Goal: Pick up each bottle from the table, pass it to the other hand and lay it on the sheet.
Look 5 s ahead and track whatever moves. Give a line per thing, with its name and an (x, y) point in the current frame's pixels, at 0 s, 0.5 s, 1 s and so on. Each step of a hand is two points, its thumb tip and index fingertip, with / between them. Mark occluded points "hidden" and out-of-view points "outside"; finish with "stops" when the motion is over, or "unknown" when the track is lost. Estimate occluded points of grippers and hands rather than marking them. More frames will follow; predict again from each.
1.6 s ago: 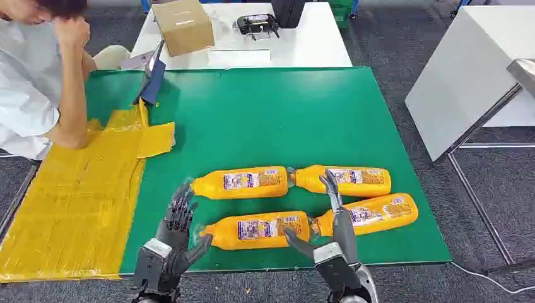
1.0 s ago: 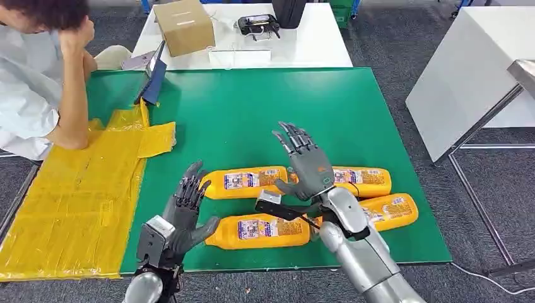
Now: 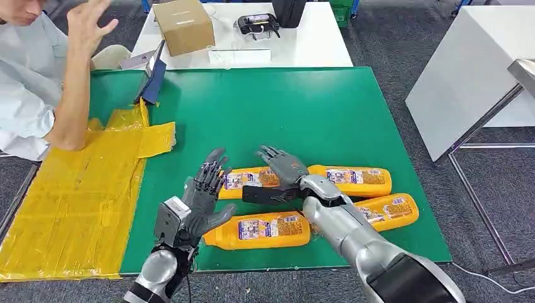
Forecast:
orange bottle: (240, 182) (238, 184) (237, 185) (237, 183) (249, 184) (272, 162) (295, 141) (220, 185) (187, 205) (180, 208) (169, 198)
orange bottle: (256, 231) (255, 231) (255, 232) (253, 234) (256, 232) (257, 231) (257, 231) (253, 229) (247, 226) (244, 224) (243, 223)
orange bottle: (342, 181) (341, 180) (341, 180) (341, 180) (351, 180) (354, 180) stops
left robot hand: (233, 206)/(224, 149) (240, 206)/(230, 149) (245, 207)/(234, 150) (244, 206)/(232, 149) (247, 203)/(236, 149) (237, 211)/(222, 157) (227, 218)/(207, 166) (222, 220)/(202, 164) (215, 221)/(194, 166) (209, 221)/(187, 179) (202, 212)/(174, 174)
right robot hand: (261, 192)/(256, 152) (257, 199)/(253, 160) (253, 206)/(248, 166) (249, 209)/(238, 170) (255, 202)/(251, 172) (268, 185)/(278, 160) (281, 167)/(306, 149) (226, 221)/(238, 188) (208, 238)/(204, 196) (206, 239)/(194, 194) (208, 247)/(202, 188)
human hand: (116, 22)/(110, 1) (100, 24)/(99, 11) (86, 24)/(89, 17) (82, 18)/(85, 13) (74, 17)/(86, 18) (102, 39)/(112, 43) (130, 61)/(137, 69) (130, 60)/(138, 67) (131, 61)/(139, 66) (133, 60)/(141, 64) (134, 59)/(142, 64)

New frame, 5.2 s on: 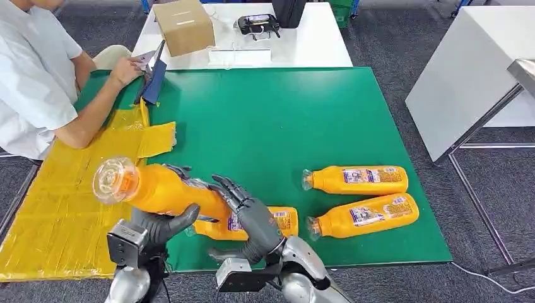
orange bottle: (162, 191) (138, 157) (129, 173) (134, 175) (132, 174) (144, 136) (156, 97) (162, 82) stops
orange bottle: (243, 223) (242, 223) (243, 223) (247, 222) (254, 213) (256, 194) (257, 176) (242, 174) (217, 184) (192, 194) (183, 197)
left robot hand: (198, 206)/(166, 166) (157, 170)/(146, 135) (147, 185)/(139, 151) (154, 172)/(137, 128) (161, 172)/(128, 121) (176, 190)/(148, 132) (190, 208)/(169, 144) (196, 214)/(180, 150) (198, 212)/(184, 154) (199, 209)/(189, 158) (201, 206)/(182, 162)
right robot hand: (210, 252)/(208, 184) (220, 243)/(216, 188) (229, 244)/(225, 197) (241, 244)/(237, 202) (248, 234)/(252, 194) (251, 218)/(263, 178) (254, 202)/(273, 162) (243, 202)/(261, 161) (224, 212)/(236, 169) (204, 223)/(211, 177) (196, 226)/(202, 180)
human hand: (135, 59)/(143, 64) (131, 60)/(140, 63) (43, 18)/(53, 8) (7, 4)/(17, 0) (89, 199)/(107, 184) (114, 155)/(138, 151) (140, 111)/(168, 118) (146, 86)/(172, 96) (139, 74)/(157, 81) (132, 62)/(143, 67) (127, 57)/(136, 62)

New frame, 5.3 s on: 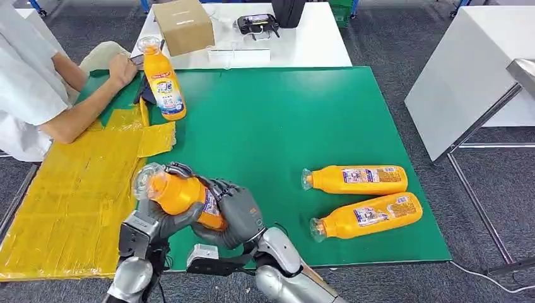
orange bottle: (184, 197) (135, 167) (124, 176) (122, 153) (120, 131) (119, 103) (134, 82) (144, 83) stops
orange bottle: (357, 180) (357, 180) (357, 180) (364, 178) (371, 176) (378, 175) (351, 153) (321, 132) (264, 147) (203, 178) (183, 197)
orange bottle: (369, 216) (369, 216) (369, 216) (373, 220) (377, 223) (380, 226) stops
left robot hand: (201, 204)/(174, 164) (175, 166)/(148, 136) (160, 182)/(158, 150) (160, 187)/(156, 141) (160, 192)/(155, 131) (162, 198)/(155, 124) (181, 196)/(160, 129) (203, 200)/(172, 137) (218, 205)/(182, 144) (224, 206)/(188, 147) (215, 208)/(194, 152)
right robot hand: (195, 226)/(203, 180) (249, 198)/(273, 141) (264, 187)/(281, 136) (301, 188)/(317, 144) (338, 189)/(353, 152) (369, 189)/(383, 160) (346, 171)/(360, 139) (318, 155)/(337, 120) (264, 174)/(281, 137) (215, 205)/(220, 162) (208, 222)/(203, 173)
human hand: (126, 57)/(135, 62) (125, 57)/(135, 62) (127, 58)/(136, 63) (119, 77)/(133, 90) (110, 96)/(130, 117) (108, 105)/(133, 126) (127, 92)/(151, 104) (134, 94)/(153, 108) (125, 75)/(139, 84) (118, 54)/(127, 59) (120, 54)/(128, 59)

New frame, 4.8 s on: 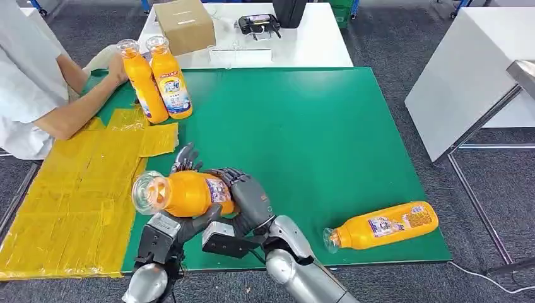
orange bottle: (189, 194) (174, 200) (169, 183) (157, 177) (140, 180) (127, 182) (127, 182) (127, 182) (127, 182) (117, 150) (106, 97)
orange bottle: (382, 225) (382, 225) (382, 225) (381, 225) (380, 226) (380, 226) (380, 226) (385, 227) (388, 225) (389, 220) (407, 223)
left robot hand: (220, 207)/(192, 144) (207, 209)/(197, 164) (188, 201)/(176, 154) (173, 196)/(159, 151) (161, 193)/(145, 151) (150, 188)/(131, 151) (140, 179)/(119, 150) (143, 186)/(128, 153) (146, 190)/(143, 155) (144, 196)/(144, 158) (168, 196)/(153, 153)
right robot hand: (211, 220)/(206, 171) (203, 226)/(199, 177) (222, 224)/(229, 166) (259, 222)/(266, 165) (307, 222)/(309, 172) (351, 226)/(347, 181) (374, 248)/(369, 202) (381, 265)/(375, 217) (368, 254)/(373, 207) (373, 244)/(383, 200) (407, 238)/(419, 208)
human hand: (120, 54)/(128, 59) (120, 54)/(128, 59) (120, 54)/(128, 59) (120, 54)/(128, 59) (120, 55)/(128, 60) (104, 49)/(113, 52) (27, 18)/(37, 10) (80, 91)/(93, 81) (93, 167)/(120, 159) (97, 136)/(113, 158) (97, 100)/(122, 110)

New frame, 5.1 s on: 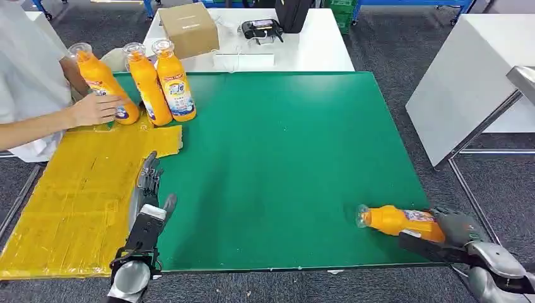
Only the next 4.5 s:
orange bottle: (411, 224) (379, 213) (312, 209) (246, 204) (197, 196) (174, 184) (151, 172) (137, 165) stops
left robot hand: (174, 195)/(155, 151) (199, 205)/(163, 156) (210, 212)/(179, 153) (221, 219)/(195, 151) (218, 217)/(197, 149) (195, 201)/(176, 146) (173, 186)/(155, 144) (158, 178)/(141, 142) (155, 182)/(138, 140) (152, 185)/(135, 139)
right robot hand: (415, 237)/(428, 210) (380, 230)/(393, 201) (322, 227)/(326, 192) (263, 223)/(260, 183) (234, 218)/(231, 172) (251, 212)/(260, 158) (268, 206)/(289, 145) (278, 201)/(311, 137) (280, 201)/(323, 138) (282, 200)/(334, 138)
human hand: (97, 94)/(125, 100) (87, 96)/(96, 102) (98, 85)/(107, 90) (108, 74)/(118, 78) (115, 67)/(125, 70) stops

